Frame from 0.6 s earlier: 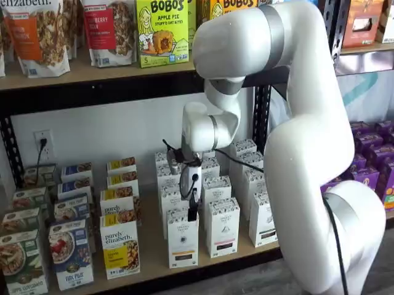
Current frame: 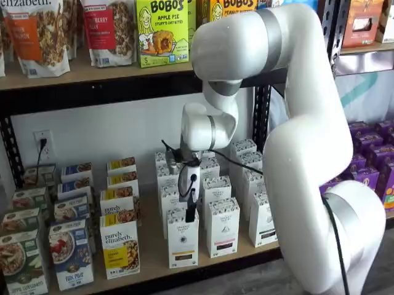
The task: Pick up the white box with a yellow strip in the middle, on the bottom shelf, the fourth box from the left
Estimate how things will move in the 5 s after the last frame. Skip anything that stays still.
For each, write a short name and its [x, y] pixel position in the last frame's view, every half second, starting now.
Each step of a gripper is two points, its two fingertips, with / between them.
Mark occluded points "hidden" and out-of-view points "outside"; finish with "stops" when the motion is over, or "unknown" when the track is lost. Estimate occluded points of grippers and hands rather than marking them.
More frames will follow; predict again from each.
white box with yellow strip: [183, 238] [183, 238] [183, 238] [183, 238] [183, 238] [183, 238] [183, 238] [183, 238] [183, 239] [184, 242] [185, 248]
gripper: [190, 219]/[184, 201] [186, 221]/[180, 203] [187, 221]/[182, 203] [189, 221]/[183, 204] [189, 225]/[184, 208] [188, 229]/[183, 212] [187, 229]/[183, 216] [188, 229]/[184, 216] [188, 228]/[185, 218] [189, 229]/[186, 219] [191, 235]/[187, 225]

